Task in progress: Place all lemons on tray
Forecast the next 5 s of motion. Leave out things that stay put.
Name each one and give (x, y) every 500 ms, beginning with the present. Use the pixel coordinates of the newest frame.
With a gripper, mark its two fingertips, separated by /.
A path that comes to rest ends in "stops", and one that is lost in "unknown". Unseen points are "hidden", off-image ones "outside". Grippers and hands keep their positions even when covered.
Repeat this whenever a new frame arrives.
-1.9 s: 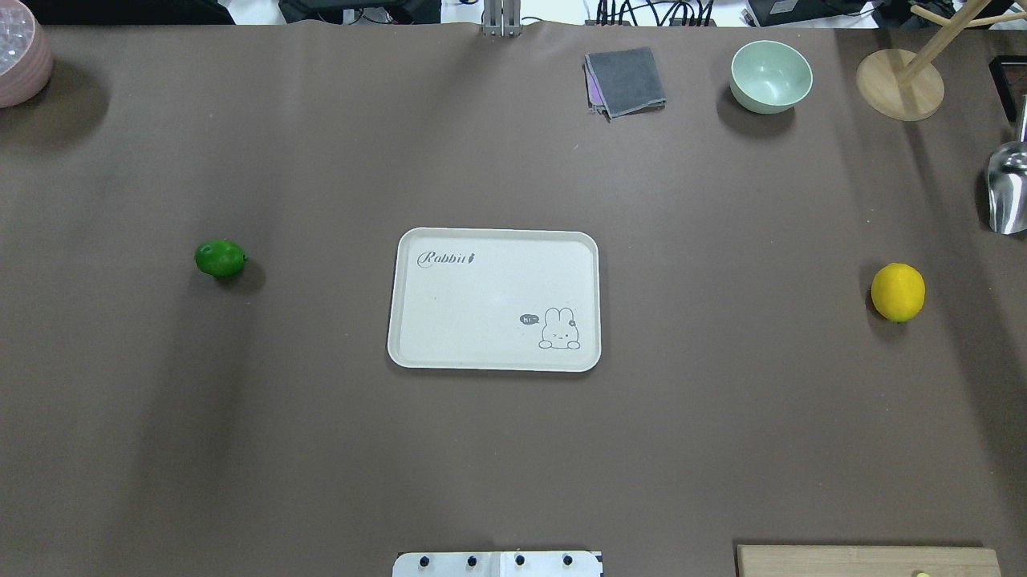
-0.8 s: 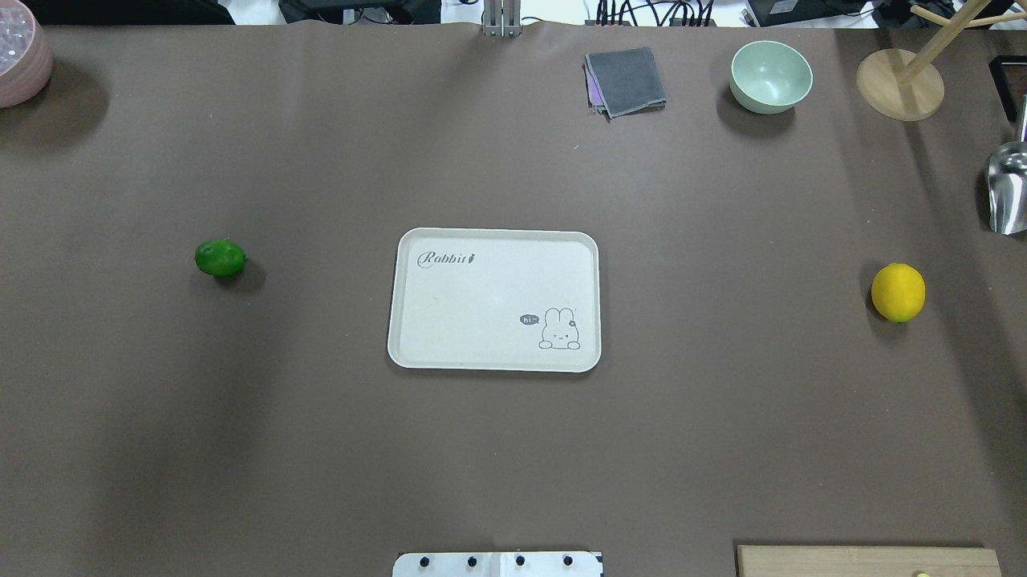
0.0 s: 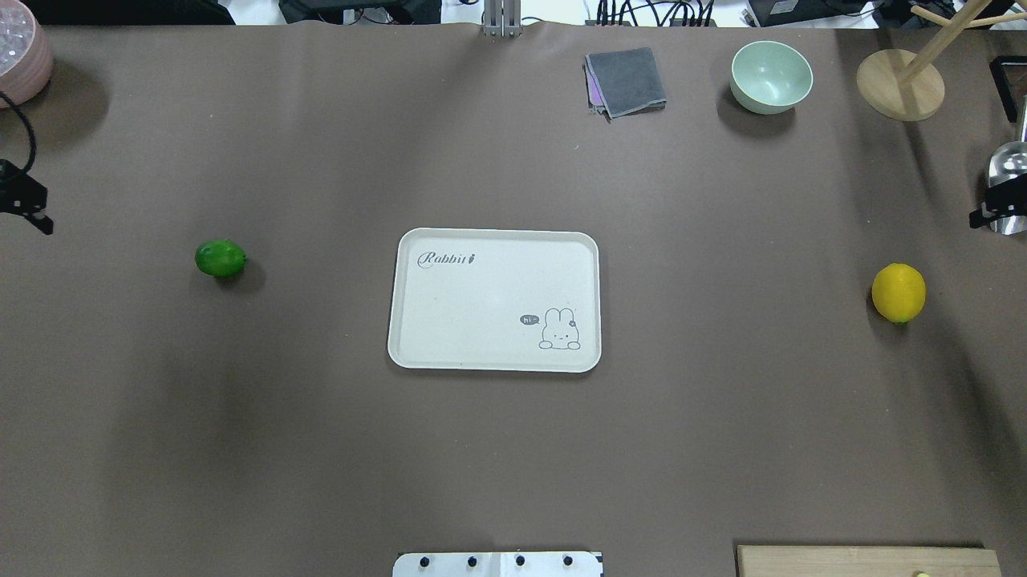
green lime-like lemon: (221, 258) (221, 258) (221, 258) (221, 258) (221, 258) (221, 258) (207, 240) (201, 228) (198, 214) (187, 190) (199, 171)
yellow lemon: (899, 292) (899, 292) (899, 292) (899, 292) (899, 292) (899, 286) (866, 238) (711, 211) (594, 254) (546, 283) (546, 281)
robot's left gripper: outside/(46, 234) (104, 244)/(170, 228) (164, 253)/(222, 232) (188, 257)/(241, 236) (201, 267)/(245, 249) (203, 268)/(243, 251) (190, 250)/(229, 232) (184, 238)/(223, 219) (183, 226)/(223, 205) (171, 205)/(212, 186) (172, 176)/(216, 157)
robot's right gripper: (976, 222)/outside (902, 247)/(961, 256) (894, 264)/(953, 270) (880, 282)/(939, 286) (873, 291)/(930, 294) (877, 291)/(917, 292) (842, 236)/(881, 238) (689, 209)/(728, 211) (560, 253)/(600, 256) (523, 283)/(562, 286) (530, 267)/(587, 272)

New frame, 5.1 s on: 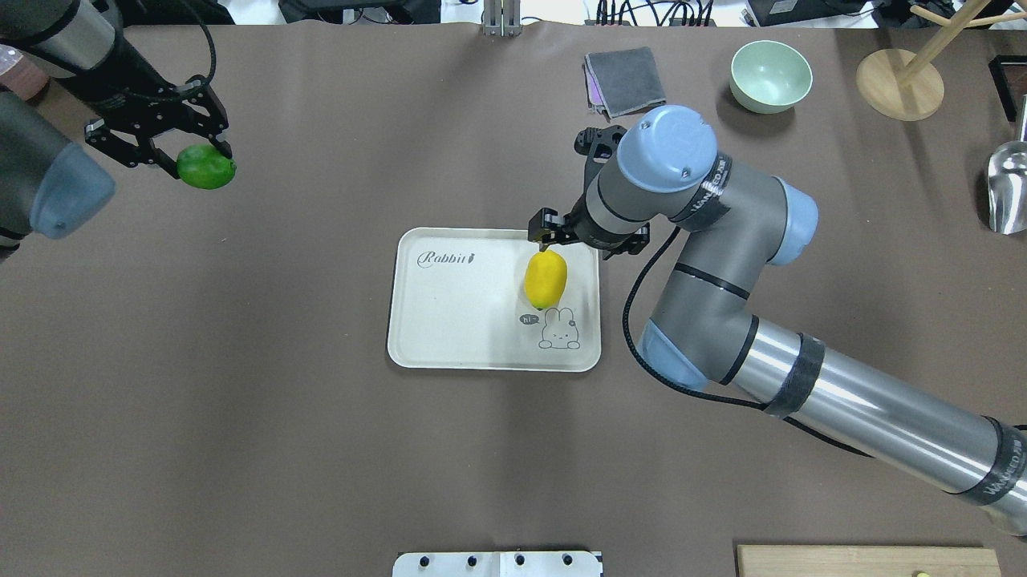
green lime-like lemon: (205, 167) (300, 167) (385, 193) (432, 241) (445, 271) stops
robot's left gripper: (188, 176)/(233, 158) (282, 170)/(326, 156) (363, 196)/(406, 182) (412, 248)/(451, 234) (425, 276)/(463, 263) (415, 270)/(470, 252) (308, 242)/(367, 225) (118, 252)/(181, 246) outside/(19, 260) outside outside
robot's right gripper: (546, 248)/(603, 255) (676, 184)/(737, 196) (823, 203)/(890, 198) (950, 212)/(1019, 207) outside outside outside stops

